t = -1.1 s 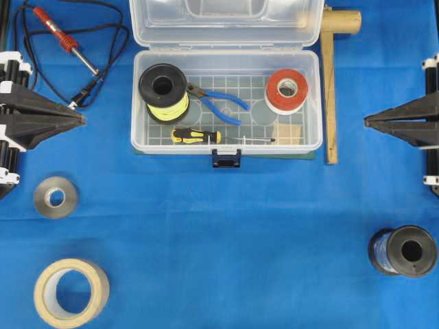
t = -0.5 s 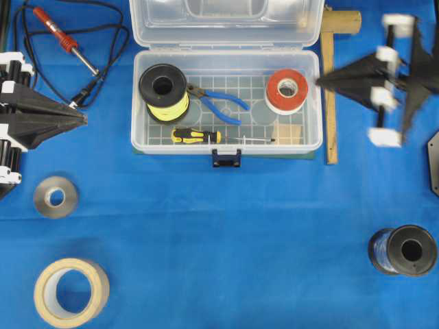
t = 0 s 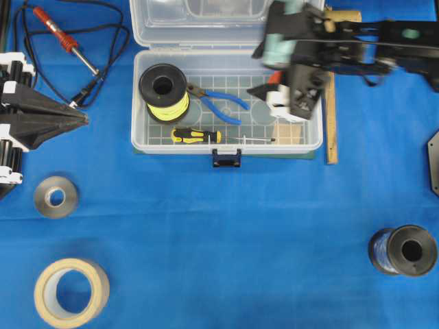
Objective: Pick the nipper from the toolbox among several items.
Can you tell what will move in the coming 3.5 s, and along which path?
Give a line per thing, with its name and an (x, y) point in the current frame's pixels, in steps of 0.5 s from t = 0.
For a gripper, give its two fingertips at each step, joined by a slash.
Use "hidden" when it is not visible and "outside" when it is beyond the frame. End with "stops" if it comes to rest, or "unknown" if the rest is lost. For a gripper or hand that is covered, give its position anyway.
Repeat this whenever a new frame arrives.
blue-handled nipper: (217, 103) (217, 103) (218, 86) (220, 70) (220, 105) (219, 191) (219, 215) (218, 215)
robot's left gripper: (81, 113)/(81, 117) (85, 115)/(84, 119) (86, 114)/(86, 118) (87, 111)/(86, 115) (86, 110)/(86, 114) (86, 106)/(86, 110) stops
robot's right gripper: (246, 93)/(257, 53) (224, 102)/(233, 71) (221, 103)/(226, 88) (226, 82)/(229, 73) (241, 90)/(243, 79) (235, 201)/(235, 189) (237, 218)/(238, 208) (240, 221)/(244, 180)

